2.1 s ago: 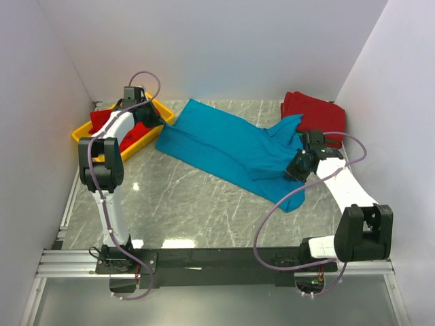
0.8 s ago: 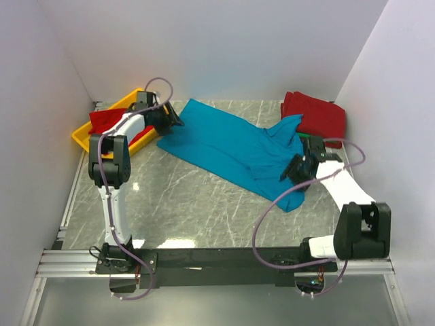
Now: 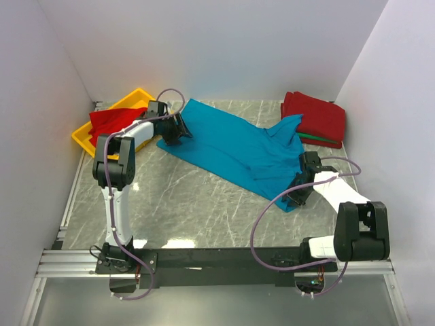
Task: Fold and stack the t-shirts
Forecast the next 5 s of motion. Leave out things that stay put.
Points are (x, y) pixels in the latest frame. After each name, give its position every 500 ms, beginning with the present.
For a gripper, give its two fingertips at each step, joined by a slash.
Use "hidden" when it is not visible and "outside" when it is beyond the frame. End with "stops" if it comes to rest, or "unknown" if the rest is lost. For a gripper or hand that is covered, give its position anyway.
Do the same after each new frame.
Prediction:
teal t-shirt: (237, 151) (237, 150) (237, 150) (237, 150) (237, 150) (237, 150) (236, 151) (234, 155) (232, 164) (231, 169) (231, 170)
robot's left gripper: (181, 143)/(192, 137) (181, 142)/(192, 137) (180, 142)/(192, 138) (179, 142)/(191, 137) (178, 141)/(191, 136) (179, 141)/(191, 136) (179, 143)/(191, 139) (173, 152)/(186, 147) (169, 162)/(183, 157) (165, 168)/(180, 163) (165, 162)/(181, 157)
robot's right gripper: (283, 201)/(287, 204) (290, 199)/(290, 199) (294, 196)/(294, 196) (296, 189)/(304, 194) (280, 192)/(287, 197) (277, 195)/(284, 200) (277, 198)/(284, 203) (277, 204)/(284, 209) (278, 217)/(286, 222) (273, 193)/(282, 197) (246, 190)/(254, 192)

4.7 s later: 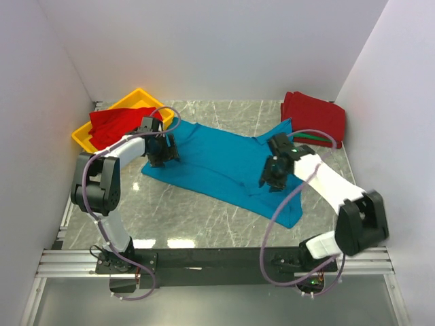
robot's right gripper: (260, 187)/(269, 190) (243, 186)/(251, 188) (244, 188)/(251, 190) (247, 192)/(253, 193) (252, 187)/(253, 187) (253, 178)/(254, 178) (251, 173)/(252, 172) (246, 180)/(251, 181) (247, 183)/(256, 184) (249, 185)/(257, 186) (254, 185)/(255, 185)

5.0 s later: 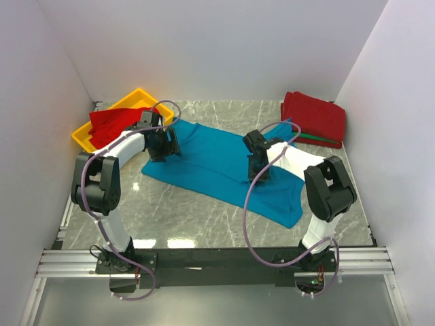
robot's right gripper: (254, 184)/(255, 185) (252, 177)/(252, 177) (251, 174)/(251, 174) (248, 171)/(251, 171) (247, 168)/(256, 168) (250, 189)/(259, 191) (254, 188)/(263, 190) (258, 182)/(266, 183) (256, 171)/(265, 172) (254, 166)/(262, 167) (248, 167)/(255, 168)

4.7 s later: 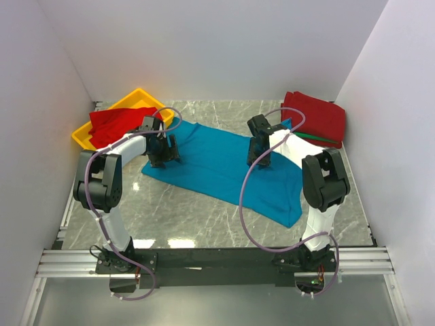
teal t-shirt: (231, 170) (231, 170) (231, 170) (231, 170) (231, 170) (231, 170) (231, 170) (231, 171) (229, 178) (229, 185) (229, 188)
robot's left gripper: (166, 167)/(181, 162) (166, 167)/(181, 162) (165, 169)/(181, 164) (165, 169)/(181, 164) (165, 169)/(181, 164) (167, 160)/(182, 155) (173, 159)/(187, 153) (173, 161)/(187, 156) (169, 175)/(183, 168) (166, 175)/(181, 167) (168, 162)/(182, 156)
robot's right gripper: (251, 167)/(258, 168) (247, 169)/(254, 170) (249, 170)/(253, 171) (251, 170)/(251, 170) (248, 170)/(248, 170) (243, 164)/(254, 167) (251, 181)/(264, 184) (252, 181)/(264, 185) (252, 189)/(264, 194) (259, 197)/(271, 202) (261, 184)/(273, 189)

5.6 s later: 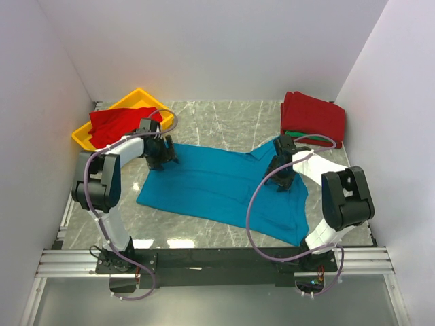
robot's left gripper: (164, 169)/(179, 162) (161, 146)/(176, 140) (155, 144)/(164, 141) (158, 142)/(164, 139) (158, 142)/(165, 140) (159, 142)/(164, 140) (160, 141)/(163, 140) stops
robot's right gripper: (267, 184)/(278, 190) (268, 184)/(279, 190) (266, 175)/(278, 181) (265, 173)/(276, 179) (265, 171)/(276, 177) (265, 171)/(276, 178) (266, 169)/(277, 176) (269, 160)/(280, 167) (276, 142)/(284, 147) (278, 139)/(282, 142) (279, 132)/(283, 134)

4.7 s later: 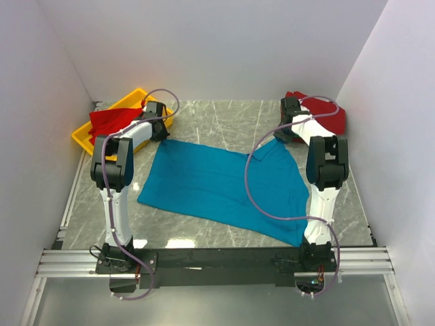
robot's right gripper: (279, 139)/(283, 141) (279, 135)/(282, 137) (279, 136)/(282, 138) (281, 136)/(281, 136) (280, 136)/(280, 136) (280, 132)/(280, 132) (280, 138)/(280, 138) (279, 141)/(283, 143) (279, 134)/(283, 136) stops

